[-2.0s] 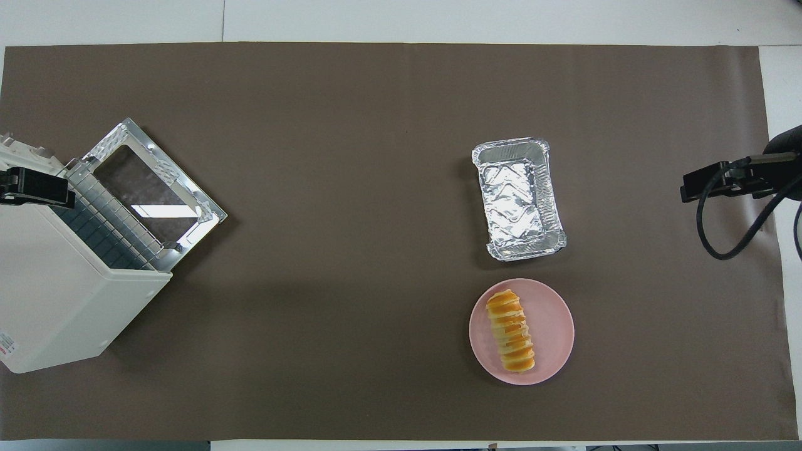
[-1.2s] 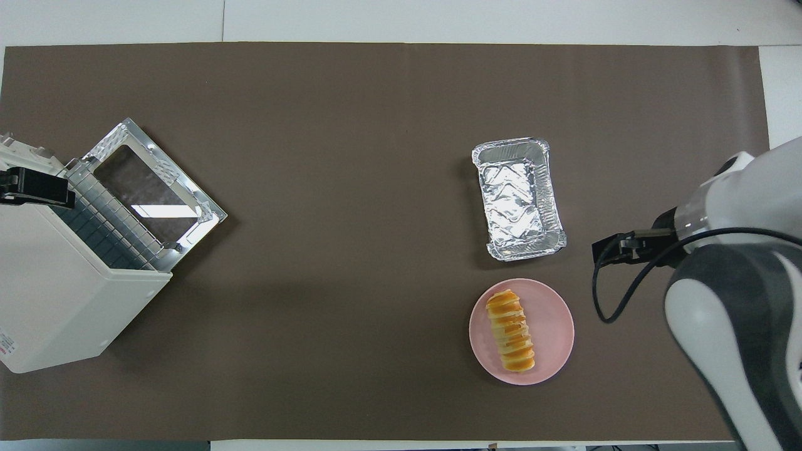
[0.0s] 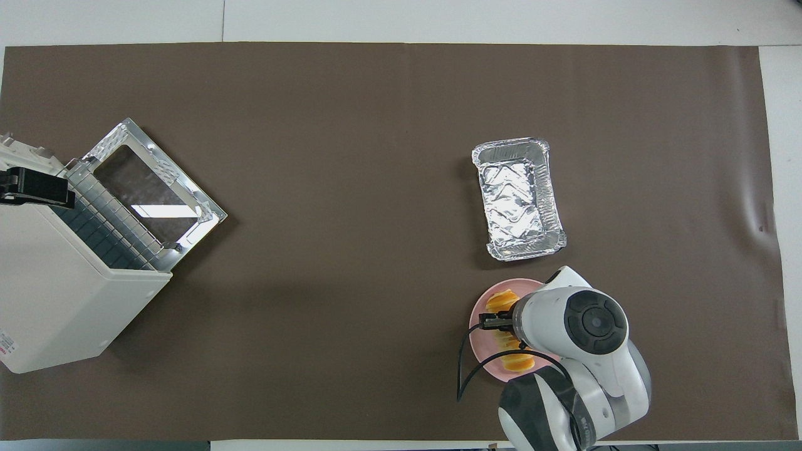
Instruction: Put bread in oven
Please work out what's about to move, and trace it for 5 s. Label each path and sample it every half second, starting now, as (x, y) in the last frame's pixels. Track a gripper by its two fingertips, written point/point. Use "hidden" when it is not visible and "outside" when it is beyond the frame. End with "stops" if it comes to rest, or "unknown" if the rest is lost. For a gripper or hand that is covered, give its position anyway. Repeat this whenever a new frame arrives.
golden ridged bread roll: (510, 331) (514, 328) (551, 288) (564, 238) (516, 196) (506, 197) (506, 198) (506, 198) (506, 198) (512, 194) (483, 164)
aluminium foil tray: (518, 199) (518, 199) (518, 199) (518, 199) (518, 199) (518, 199) (516, 200) (516, 200) (516, 200) (522, 196) (490, 168)
robot's right gripper: (527, 319)/(491, 320) (513, 319)/(503, 319) (546, 285)/(540, 285) (550, 196)/(544, 196) (514, 181)/(510, 181) (507, 188)/(498, 187) (540, 177)/(497, 175) (584, 181)/(543, 180) (566, 197)/(539, 197) (550, 194)/(549, 194) (498, 162)/(497, 162)

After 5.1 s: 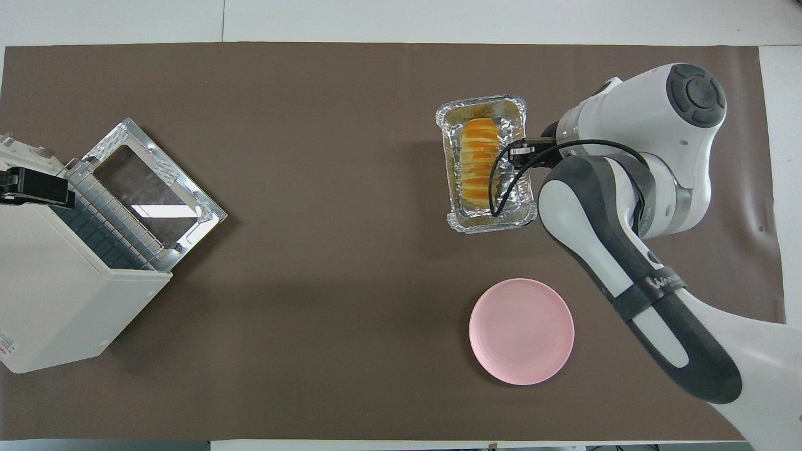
golden ridged bread roll: (479, 160) (358, 172) (342, 177) (343, 177) (343, 177) (343, 177) (343, 177) (343, 177) (334, 175) (318, 172) (276, 161)
aluminium foil tray: (486, 164) (358, 175) (343, 179) (344, 179) (345, 179) (345, 179) (345, 179) (345, 179) (334, 178) (317, 177) (274, 168)
robot's left gripper: (63, 199)/outside (63, 199)/outside (63, 199)/outside (62, 199)/outside (86, 196)/(18, 201) (269, 144)/(213, 154) (373, 146)/(325, 152) (396, 162)/(351, 167) (391, 174)/(372, 177) (360, 169)/(360, 169) (277, 137)/(277, 137)
robot's right gripper: (483, 164)/(482, 164) (392, 176)/(391, 176) (377, 180)/(375, 180) (406, 171)/(370, 172) (527, 160)/(470, 170) (678, 185)/(613, 195) (764, 192)/(696, 192) (755, 193)/(688, 192) stops

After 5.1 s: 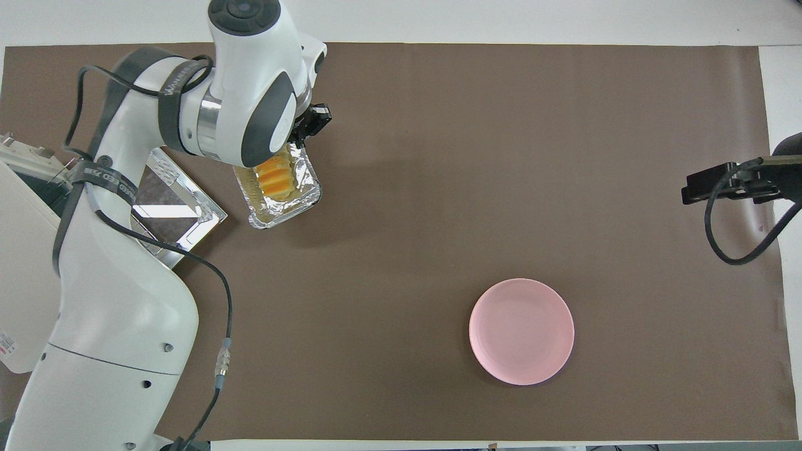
golden ridged bread roll: (269, 159) (140, 169) (101, 188) (94, 214) (83, 227) (81, 228) (77, 226) stops
aluminium foil tray: (267, 167) (133, 176) (95, 195) (88, 213) (78, 220) (75, 220) (75, 217) stops
robot's left gripper: (261, 134)/(260, 135) (162, 135)/(161, 136) (120, 152)/(119, 152) (109, 193)/(109, 193) (100, 202)/(99, 202) (95, 203)/(94, 203) (106, 187)/(77, 201) (94, 152)/(34, 171) (61, 198)/outside (67, 243)/outside (66, 259)/outside

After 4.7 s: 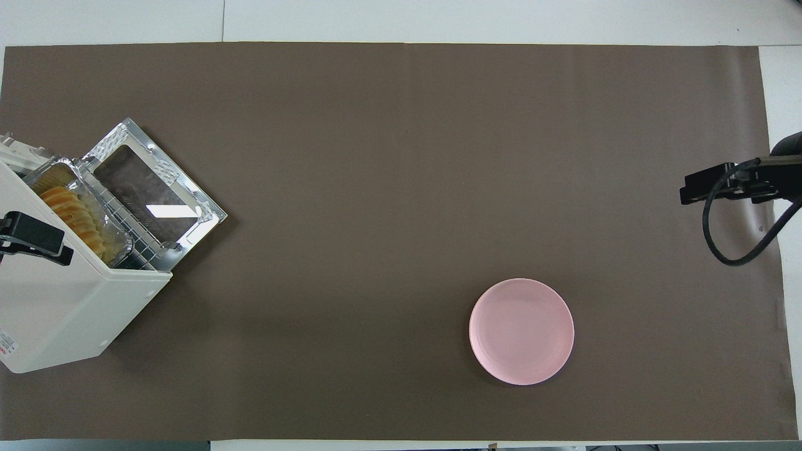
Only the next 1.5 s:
robot's left gripper: (61, 256)/outside (75, 259)/(8, 261) (83, 243)/(16, 245) (95, 239)/(30, 240)

